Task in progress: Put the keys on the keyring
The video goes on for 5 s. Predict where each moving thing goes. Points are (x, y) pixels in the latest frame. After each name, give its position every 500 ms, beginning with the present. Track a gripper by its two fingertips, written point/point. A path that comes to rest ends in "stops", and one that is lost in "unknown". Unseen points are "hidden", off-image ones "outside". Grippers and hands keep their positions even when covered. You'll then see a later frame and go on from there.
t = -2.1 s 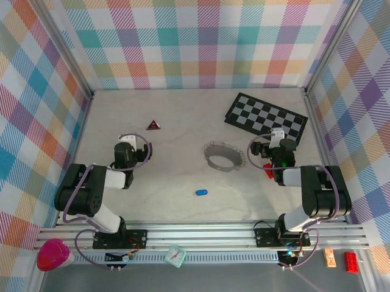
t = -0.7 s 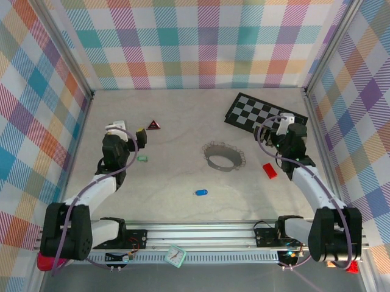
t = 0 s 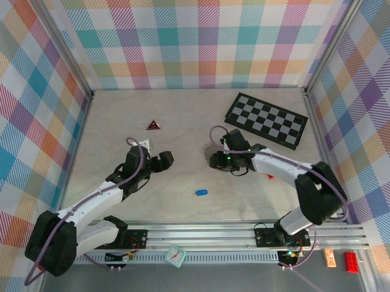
metal ring plate with small keyrings: (224, 156) (224, 156) (224, 157) (223, 157) (222, 161) (220, 169) (220, 172) (220, 172) (220, 171) (219, 169) (214, 160)
robot's left gripper: (155, 159)/(170, 155) (158, 161)/(173, 156) (159, 162)/(173, 157) (158, 162)/(173, 157) (156, 161)/(171, 156) (156, 162)/(172, 158) (157, 161)/(172, 157) (156, 162)/(172, 158) (156, 162)/(172, 158) (154, 155)/(171, 153) (163, 131)/(178, 138)
robot's right gripper: (212, 164)/(220, 165) (206, 156)/(211, 158) (205, 155)/(208, 157) (205, 155)/(205, 155) (208, 164)/(208, 164) (211, 180)/(211, 180) (210, 181)/(211, 181) (210, 182)/(212, 182) (210, 181)/(210, 181) (210, 176)/(210, 176) (217, 151)/(217, 151)

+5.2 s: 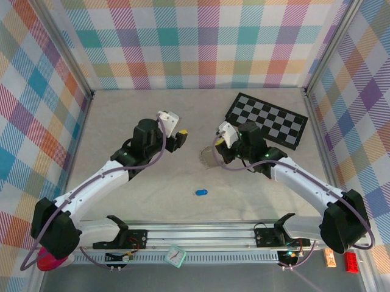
metal ring plate with small keyrings: (212, 156) (209, 150) (203, 159) (197, 158) (198, 163) (198, 164) (200, 161) (199, 157) (191, 148) (188, 154) (186, 163)
robot's left gripper: (172, 123)/(185, 131) (187, 118)/(194, 128) (189, 139)/(193, 148) (190, 142)/(194, 150) (195, 147)/(198, 155) (196, 150)/(198, 155) (197, 154)/(198, 155) (196, 154)/(196, 154) (188, 143)/(188, 143) (187, 145)/(187, 145) (188, 155)/(188, 155)
robot's right gripper: (217, 144)/(217, 144) (213, 139)/(213, 139) (205, 146)/(205, 145) (202, 147)/(202, 147) (200, 149)/(200, 149) (198, 152)/(198, 152) (198, 154)/(198, 154) (198, 157)/(198, 148) (198, 165)/(198, 156) (185, 170)/(187, 165) (186, 160)/(188, 156)

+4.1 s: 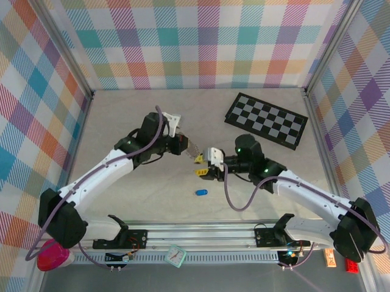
metal ring plate with small keyrings: (190, 147) (187, 156) (185, 164) (183, 173) (184, 175) (185, 171) (193, 167) (193, 172) (192, 173) (192, 173) (190, 166)
robot's left gripper: (188, 142)/(188, 142) (187, 147)/(187, 147) (188, 156)/(188, 156) (187, 159)/(187, 159) (187, 160)/(187, 160) (169, 138)/(179, 130) (169, 142)/(176, 149) (186, 154)/(188, 161) (189, 158)/(190, 162) (190, 161)/(190, 161) (189, 154)/(189, 154)
robot's right gripper: (195, 170)/(195, 162) (186, 167)/(187, 162) (186, 160)/(188, 156) (187, 160)/(190, 156) (187, 160)/(187, 160) (189, 158)/(189, 158) (194, 155)/(194, 154) (193, 160)/(193, 160) (193, 162)/(193, 162) (192, 165)/(192, 160) (196, 164)/(197, 158)

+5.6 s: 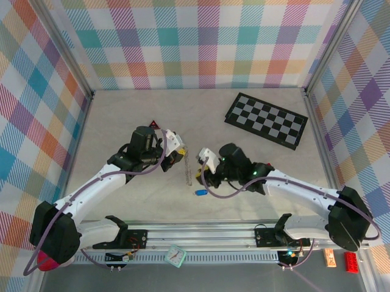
key with blue tag: (200, 192) hidden hidden hidden hidden hidden hidden (211, 173) (212, 180) (213, 184) (214, 185)
robot's right gripper: (196, 176)/(199, 171) (197, 201)/(198, 194) (196, 200)/(196, 194) (195, 196)/(194, 190) (195, 195)/(195, 192) (195, 195)/(195, 193) (196, 193)/(196, 193) (206, 178)/(206, 178) (213, 169)/(213, 169) (218, 184)/(219, 184) (218, 184)/(218, 184)

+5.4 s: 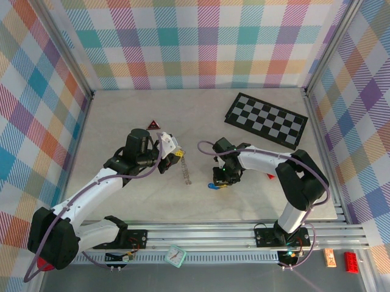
key with blue tag: (214, 186) (214, 186) (214, 186) (213, 183) (210, 172) (204, 161) (196, 163) (191, 163) stops
robot's right gripper: (217, 185)/(220, 185) (217, 185)/(220, 185) (218, 185)/(219, 185) (219, 185)/(219, 185) (216, 172)/(216, 172) (205, 158)/(206, 158) (196, 161)/(196, 161) (191, 160)/(191, 160) (190, 157)/(190, 157) (191, 157)/(191, 157) (191, 159)/(197, 155)

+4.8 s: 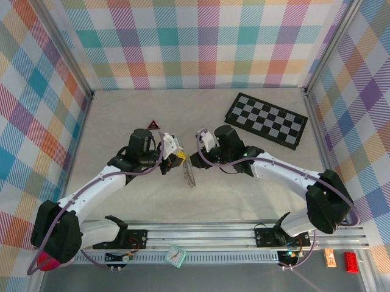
robot's left gripper: (186, 157)/(186, 157) (189, 159)/(189, 159) (189, 157)/(189, 157) (190, 155)/(190, 155) (190, 155)/(190, 155) (190, 156)/(190, 156) (191, 157)/(191, 157) stops
robot's right gripper: (189, 158)/(193, 156) (196, 162)/(200, 155) (194, 155)/(198, 152) (194, 156)/(197, 156) (195, 158)/(197, 157) (195, 158)/(196, 158) (195, 159)/(195, 159) (197, 159)/(197, 159) (196, 160)/(196, 160) (197, 162)/(197, 162) (196, 165)/(197, 164)

